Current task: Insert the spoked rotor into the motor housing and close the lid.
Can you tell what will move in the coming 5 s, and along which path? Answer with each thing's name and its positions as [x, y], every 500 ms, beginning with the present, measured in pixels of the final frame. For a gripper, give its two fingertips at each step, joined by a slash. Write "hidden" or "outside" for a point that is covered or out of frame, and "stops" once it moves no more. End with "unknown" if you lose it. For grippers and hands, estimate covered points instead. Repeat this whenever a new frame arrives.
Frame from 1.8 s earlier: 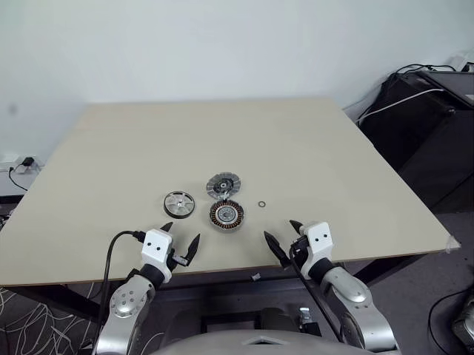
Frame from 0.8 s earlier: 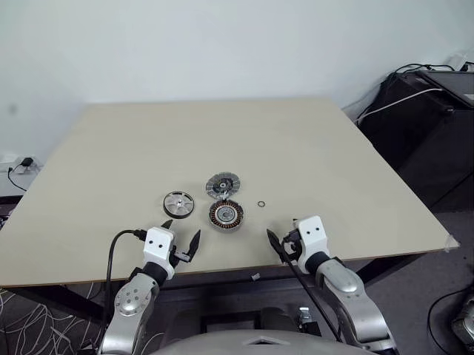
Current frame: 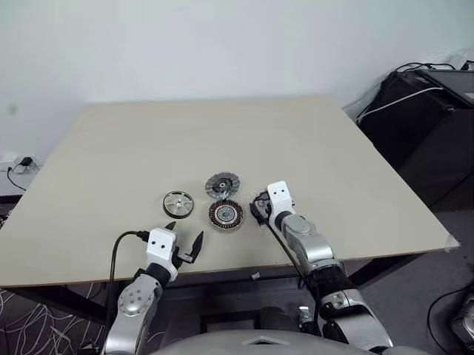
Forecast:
small metal washer: [261, 204] hidden hidden hidden hidden hidden hidden hidden hidden [226, 214] [228, 214]
left gripper: [176, 221]/[203, 231] [177, 221]/[203, 231] [177, 222]/[204, 231] [177, 222]/[205, 232] [178, 223]/[205, 232] [179, 223]/[205, 233] [179, 223]/[206, 233] [164, 217]/[193, 225] [161, 212]/[182, 216] [171, 211]/[178, 209] [171, 211]/[175, 209]
right gripper: [250, 204]/[267, 195] [252, 205]/[264, 198] [253, 205]/[261, 201] [246, 205]/[251, 202] [232, 210]/[237, 207] [219, 214]/[224, 212] [214, 216]/[225, 208] [219, 214]/[227, 208] [233, 217]/[236, 214] [247, 225]/[250, 223] [253, 232]/[255, 230]

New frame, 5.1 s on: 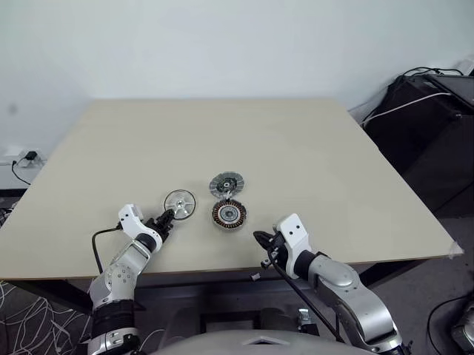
spoked rotor: [180, 205] [190, 206] [194, 206] [191, 213] [208, 220] [223, 209] [224, 211] [224, 210] [226, 210] [227, 212] [228, 213]
left gripper: [171, 212]/[174, 210] [177, 211]/[180, 209] [183, 213]/[186, 212] [187, 214]/[190, 216] [203, 216]/[205, 220] [219, 202]/[221, 206] [223, 203]/[225, 207] [224, 202]/[227, 206] [227, 197]/[233, 203] [230, 190]/[243, 198] [228, 189]/[240, 197]

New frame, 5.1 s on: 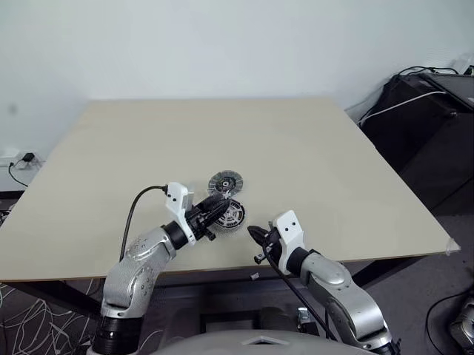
spoked rotor: [228, 213] [226, 213] [225, 213] [225, 213] [225, 213] [225, 213] [226, 212] [233, 211] [256, 216] [242, 215] [241, 217]
motor housing with copper coils: [229, 215] [227, 215] [225, 215] [225, 215] [225, 215] [225, 215] [226, 215] [233, 213] [255, 219] [242, 217] [241, 219]
round grey motor lid: [226, 183] [224, 184] [223, 184] [223, 184] [223, 184] [223, 184] [224, 184] [237, 187] [275, 199] [261, 197] [262, 201]
left gripper: [222, 194]/[230, 200] [201, 216]/[204, 217] [203, 229]/[206, 230] [206, 231]/[209, 232] [206, 230]/[209, 231] [206, 229]/[209, 231] [205, 229]/[208, 231] [207, 229]/[209, 230] [207, 231]/[210, 232] stops
right gripper: [247, 228]/[250, 226] [241, 216]/[244, 213] [223, 205]/[225, 203] [221, 215]/[224, 212] [226, 223]/[229, 210] [229, 228]/[231, 209] [230, 225]/[232, 205] [234, 225]/[239, 202] [247, 229]/[260, 205] [230, 226]/[244, 202] [218, 221]/[236, 202]

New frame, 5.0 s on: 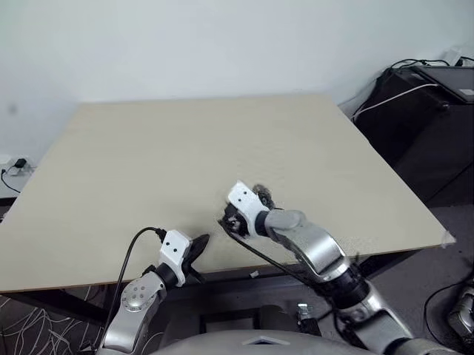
spoked rotor: [241, 217] [243, 217] [243, 217] [240, 216] [230, 215] [229, 215] [230, 215] [231, 214] [231, 214] [231, 214] hidden
motor housing with copper coils: [241, 219] [243, 220] [243, 219] [240, 218] [230, 217] stops
round grey motor lid: [262, 201] [265, 201] [265, 201] [264, 201] [255, 202] [253, 205] [254, 208] [255, 209] [250, 209] [239, 210] [232, 213]
right gripper: [218, 221]/[236, 202] [236, 237]/[252, 211] [240, 239]/[255, 211] [237, 232]/[249, 207] [226, 231]/[239, 206] [204, 227]/[214, 210] [234, 175]/[240, 168] [278, 197]/[281, 187] [259, 211]/[262, 208] [231, 212]/[234, 209] [219, 218]/[224, 214]

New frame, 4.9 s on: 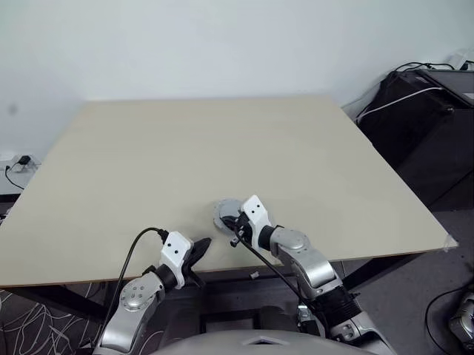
left gripper: [209, 237]/[212, 239] [209, 237]/[212, 239] [209, 237]/[212, 238] [209, 237]/[212, 238] [208, 236]/[210, 238] [208, 235]/[211, 237] [209, 234]/[211, 236] [209, 230]/[211, 233] [208, 213]/[210, 215] [207, 196]/[209, 198] [216, 204]/[217, 207]
right gripper: [221, 219]/[224, 216] [214, 216]/[225, 207] [214, 221]/[234, 202] [220, 216]/[240, 199] [220, 216]/[238, 201] [220, 218]/[237, 202] stops

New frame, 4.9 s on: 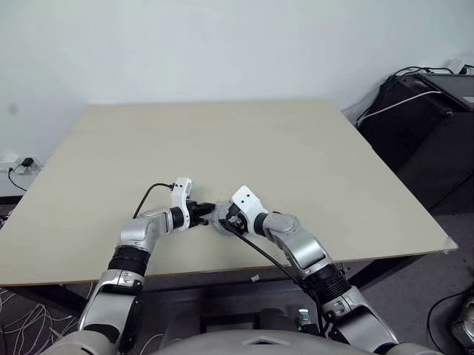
left gripper: [215, 204]/[216, 206] [220, 205]/[221, 208] [223, 206]/[224, 209] [224, 206]/[225, 209] [224, 206]/[225, 209] [223, 206]/[224, 209] [219, 205]/[220, 208] [217, 205]/[217, 208] [216, 204]/[217, 207] [216, 204]/[217, 207] [224, 200]/[226, 203]
right gripper: [218, 220]/[235, 204] [218, 221]/[237, 205] [233, 218]/[253, 203] [244, 218]/[254, 212] [239, 219]/[241, 217] [232, 218]/[234, 216] [231, 211]/[234, 208] [232, 209]/[235, 207] [233, 216]/[235, 214] [233, 216]/[236, 214] [237, 214]/[239, 212]

